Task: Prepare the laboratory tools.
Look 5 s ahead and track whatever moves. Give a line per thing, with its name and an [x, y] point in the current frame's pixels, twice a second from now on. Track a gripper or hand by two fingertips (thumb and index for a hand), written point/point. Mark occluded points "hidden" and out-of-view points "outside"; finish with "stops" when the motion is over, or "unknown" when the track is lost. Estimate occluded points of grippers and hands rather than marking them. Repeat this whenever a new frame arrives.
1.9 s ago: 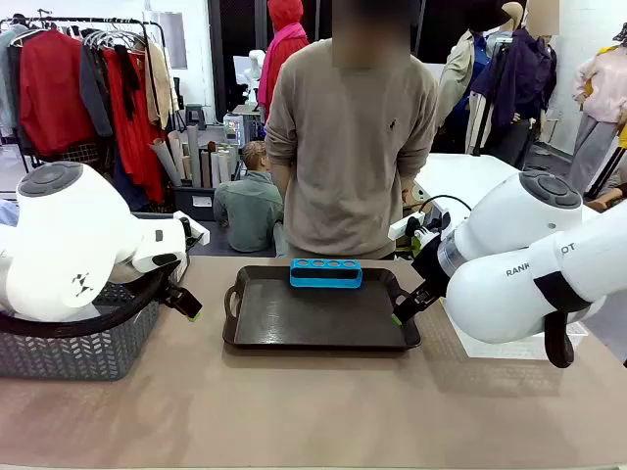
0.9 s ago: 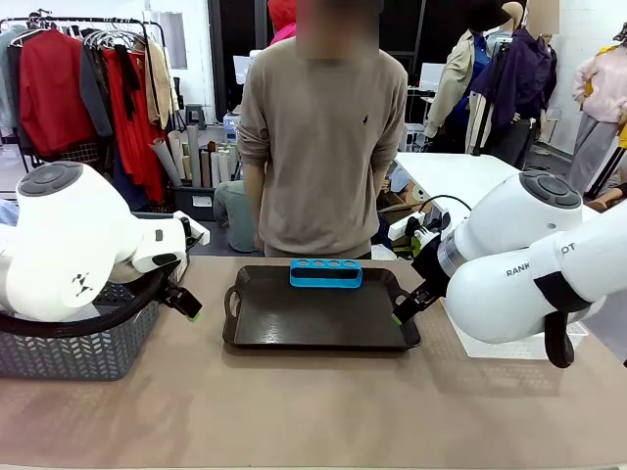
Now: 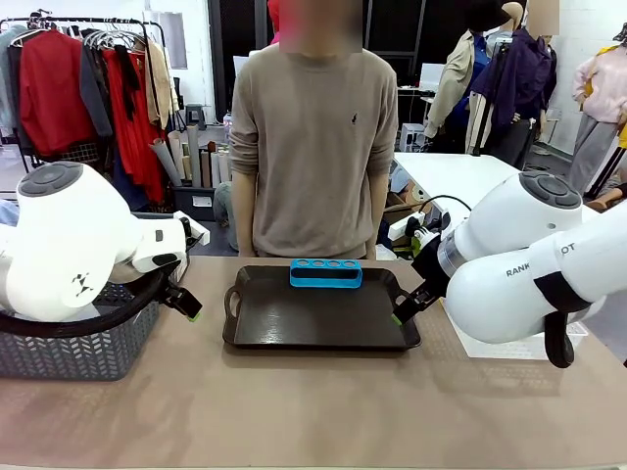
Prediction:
hand on the left: [256, 273]/[250, 285] [254, 274]/[248, 286] [255, 273]/[249, 285] [261, 271]/[255, 282] [266, 268]/[261, 280] [271, 270]/[265, 281] stops
hand on the right: [365, 264]/[370, 274] [366, 265]/[371, 275] [369, 266]/[374, 275] [377, 266]/[382, 276] [384, 266]/[389, 277] [387, 269]/[391, 281] [387, 272]/[392, 283] [385, 272]/[390, 284] [387, 272]/[392, 284] [393, 266]/[399, 277] [417, 250]/[428, 257]
robot's left gripper: [195, 317]/[164, 297] [207, 309]/[174, 289] [207, 272]/[181, 258] [196, 261]/[171, 246] [179, 253]/[163, 239] [158, 195]/[146, 180] [150, 168]/[136, 152] [135, 155]/[120, 140] [128, 145]/[113, 131] stops
robot's right gripper: [422, 305]/[392, 325] [392, 311]/[362, 329] [399, 280]/[373, 293] [407, 268]/[383, 282] [411, 258]/[389, 269] [439, 209]/[421, 216] [480, 156]/[463, 161] [516, 136]/[499, 139] [522, 133]/[505, 137] stops

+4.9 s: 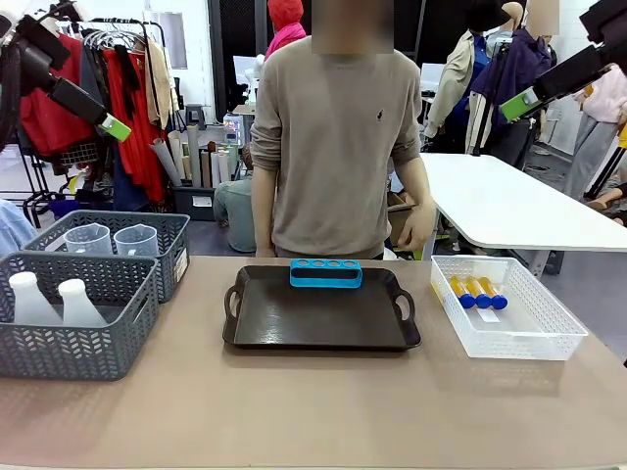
yellow test tube with blue cap: [493, 293] [493, 293] [494, 294] [496, 264] [396, 166] [345, 29] hidden hidden hidden [353, 113] [357, 203]
hand on the right: [400, 244]/[408, 251] [488, 274]/[508, 281] [490, 290]/[511, 301] [492, 262]/[517, 263] [397, 158]/[409, 145] [353, 27]/[358, 24] outside outside outside [357, 111]/[365, 86] [362, 205]/[366, 186]
robot's left gripper: [129, 143]/[114, 129] [129, 143]/[114, 129] [129, 143]/[114, 129] [129, 143]/[114, 129] [128, 144]/[113, 130] [125, 138]/[111, 124] [125, 138]/[111, 124] [114, 169]/[98, 152] [106, 190]/[79, 170] [106, 189]/[79, 170] [101, 202]/[64, 184]

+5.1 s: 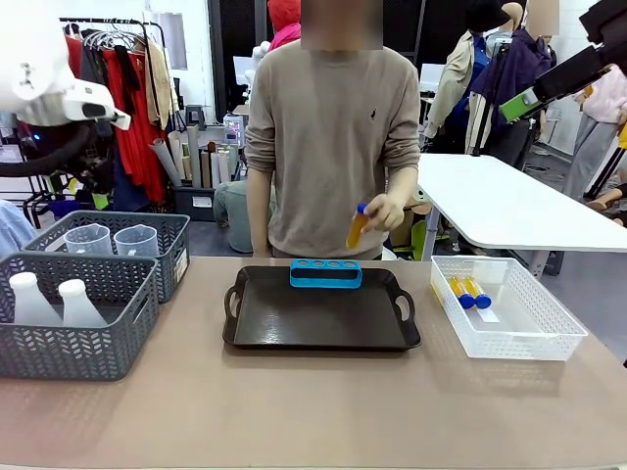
yellow test tube with blue cap: [358, 226] [352, 252] [350, 262] stops
yellow test tube with blue cap: [477, 292] [477, 292] [477, 292] [477, 292] [477, 292] [477, 292] [476, 287] [470, 266] [448, 217] [360, 56] hidden
clear plastic measuring cup: [136, 252] [136, 252] [136, 252] [136, 252] [136, 252] [137, 251] [137, 250] [136, 244] [134, 234] [125, 205] [132, 175]
hand on the left: [270, 272]/[265, 284] [271, 272]/[265, 284] [276, 271]/[270, 283] [282, 271]/[276, 283] [287, 270]/[281, 282] [283, 270]/[277, 282] [275, 270]/[269, 282] stops
hand on the right: [363, 228]/[366, 211] [360, 249]/[355, 237] [357, 255]/[351, 249] [376, 258]/[376, 259] [396, 262]/[401, 270] [409, 249]/[419, 257] [420, 231]/[434, 236] [442, 239]/[460, 240] [444, 211]/[463, 209] [363, 43]/[369, 35] outside
robot's left gripper: [103, 209]/[63, 192] [130, 233]/[90, 225] [140, 249]/[102, 242] [141, 255]/[105, 247] [144, 259]/[109, 251] [141, 259]/[117, 253] [133, 257]/[126, 256] [131, 256]/[126, 255] [127, 240]/[121, 239] [112, 208]/[106, 206] [108, 178]/[104, 177]

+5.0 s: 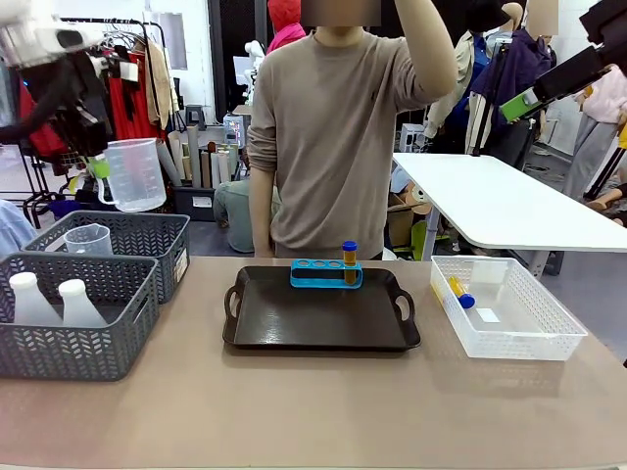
yellow test tube with blue cap: hidden hidden hidden hidden [331, 197] [333, 239] [335, 254] [336, 262] stops
clear plastic measuring cup: [132, 175] [129, 156] [126, 164] [180, 183] [215, 200] [212, 202] [190, 187] [186, 181] [209, 192] [266, 228] [317, 260]
hand on the left: [272, 272]/[266, 284] [273, 273]/[267, 285] [272, 273]/[266, 285] [272, 272]/[266, 284] [272, 271]/[266, 283] [276, 269]/[270, 281] [284, 268]/[277, 280] [287, 266]/[280, 279] [285, 265]/[279, 278] [279, 266]/[274, 278] [275, 267]/[269, 280]
hand on the right: outside outside outside outside [332, 187]/[327, 173] [340, 220]/[343, 217] [360, 216]/[375, 227] [382, 218]/[403, 235] [406, 227]/[423, 242] [441, 257]/[458, 267] [458, 282]/[477, 294]
robot's left gripper: [108, 178]/[104, 177] [98, 159]/[97, 158] [96, 167]/[95, 166] [149, 174]/[149, 172] [200, 215]/[199, 213] [173, 192]/[172, 189] [152, 184]/[151, 181] [148, 181]/[147, 178] [161, 187]/[160, 184] [250, 234]/[249, 230] [295, 267]/[294, 263]

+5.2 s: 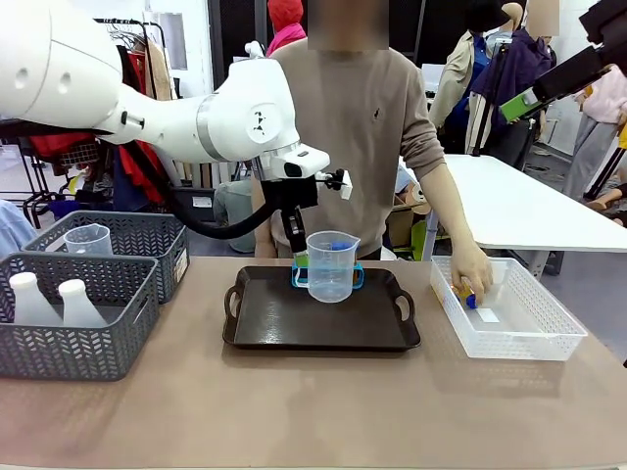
yellow test tube with blue cap: [464, 293] [465, 239] [393, 125] [336, 33] hidden hidden hidden [331, 55] [323, 172] [320, 244] [320, 262]
clear plastic measuring cup: [329, 266] [331, 256] [341, 276] [350, 293] stops
hand on the right: [458, 288]/[478, 303] [458, 236]/[480, 235] [394, 122]/[405, 110] [342, 31]/[345, 11] outside outside outside [340, 50]/[341, 44] [329, 164]/[323, 155] [324, 232]/[316, 225] [327, 245]/[318, 245]
robot's left gripper: [302, 269]/[302, 265] [305, 260]/[305, 256] [326, 289]/[325, 285] [324, 296]/[323, 292] [326, 298]/[326, 292] [331, 294]/[328, 275] [332, 289]/[328, 266] [332, 290]/[328, 267] [302, 250]/[292, 229] [235, 222]/[209, 198] [148, 213]/[109, 192]

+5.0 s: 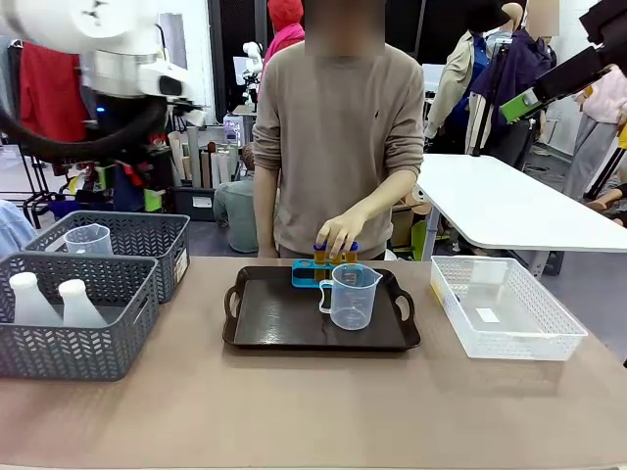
yellow test tube with blue cap: [443, 293] [443, 293] [443, 293] [443, 293] [443, 293] [443, 293] [449, 292] [449, 229] [337, 53] hidden hidden
white plastic conical flask: [83, 319] [83, 319] [83, 319] [83, 319] [83, 319] [83, 319] [83, 319] [81, 317] [80, 316] [104, 268] [129, 221]
hand on the left: [276, 269]/[270, 281] [283, 268]/[277, 280] [289, 270]/[283, 281] [286, 271]/[280, 283] [277, 270]/[271, 282] [273, 269]/[267, 281] [275, 270]/[269, 282] [273, 270]/[267, 282] [271, 270]/[265, 282] stops
hand on the right: [327, 245]/[318, 245] [373, 211]/[353, 200] [397, 257]/[410, 267] [401, 260]/[409, 272] [401, 264]/[409, 274] [445, 266]/[459, 273] [446, 282]/[463, 301] [443, 221]/[463, 221] [345, 53]/[343, 31] outside outside
robot's left gripper: [148, 213]/[109, 192] [108, 227]/[62, 211] [107, 232]/[60, 218] [84, 261]/[33, 253] [81, 285]/[30, 279] [97, 295]/[49, 290] [93, 299]/[59, 296] [87, 296]/[65, 294] [87, 296]/[65, 294] [91, 243]/[70, 239] [125, 185]/[106, 180]

